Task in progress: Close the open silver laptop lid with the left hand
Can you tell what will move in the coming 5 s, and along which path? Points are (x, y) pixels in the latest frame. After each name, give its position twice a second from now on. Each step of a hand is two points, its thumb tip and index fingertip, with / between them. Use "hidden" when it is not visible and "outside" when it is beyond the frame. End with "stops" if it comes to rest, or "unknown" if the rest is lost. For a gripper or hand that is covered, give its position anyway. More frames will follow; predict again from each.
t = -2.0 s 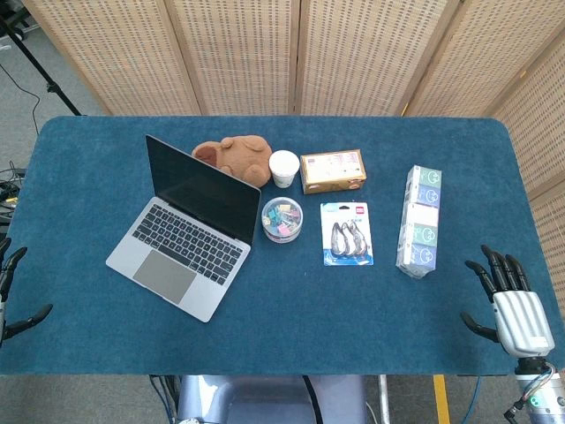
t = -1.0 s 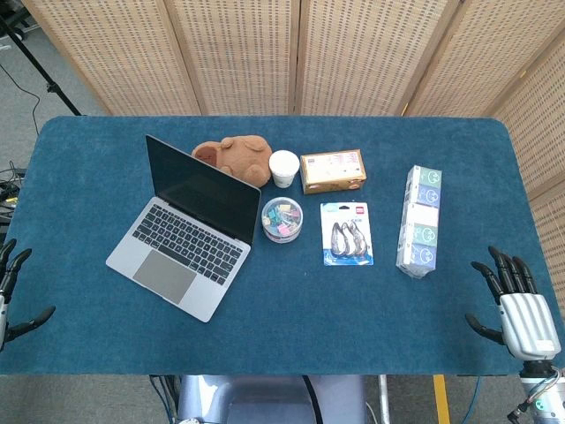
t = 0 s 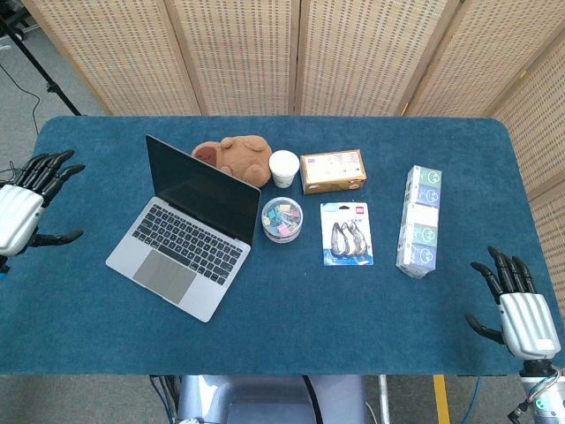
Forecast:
left robot hand: (83, 231)/(85, 166) (125, 221)/(138, 158) (154, 222)/(173, 159) (163, 210)/(188, 145) (169, 198)/(202, 139) (178, 198)/(221, 145) (181, 203)/(220, 165) (181, 204)/(219, 166) (180, 206)/(218, 168) (182, 210)/(214, 171) (186, 217)/(207, 178)
right robot hand: (466, 315)/(471, 263) (473, 315)/(480, 264) (484, 319)/(493, 269) (487, 319)/(497, 269) (490, 315)/(500, 267) (492, 313)/(502, 265) (490, 313)/(500, 265) stops

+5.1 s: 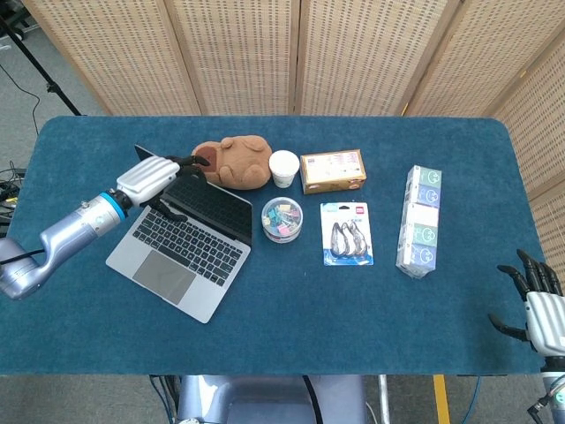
silver laptop: (185, 236) (183, 240) (181, 245) (178, 250) (175, 255) (175, 256) (174, 257) (174, 258) stops
left robot hand: (187, 218)/(206, 180) (184, 226)/(203, 190) (182, 234)/(201, 201) (178, 245)/(199, 214) (174, 262)/(195, 231) (171, 276)/(192, 247) (166, 290)/(188, 261) (162, 306)/(184, 279) (159, 321)/(181, 295) (154, 324)/(175, 299) (150, 321)/(170, 296)

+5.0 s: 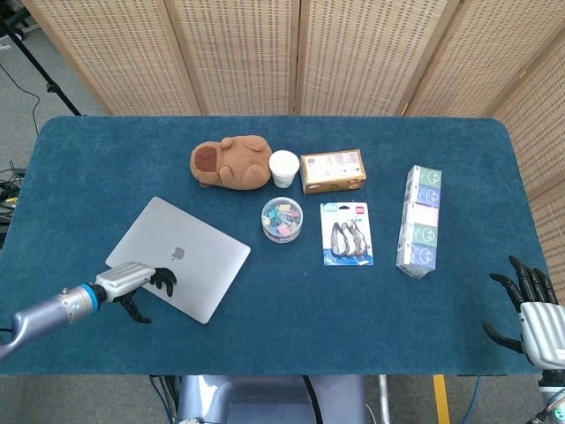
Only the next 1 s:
left robot hand: (150, 321)/(170, 296) (139, 285)/(158, 254) (69, 265)/(70, 210)

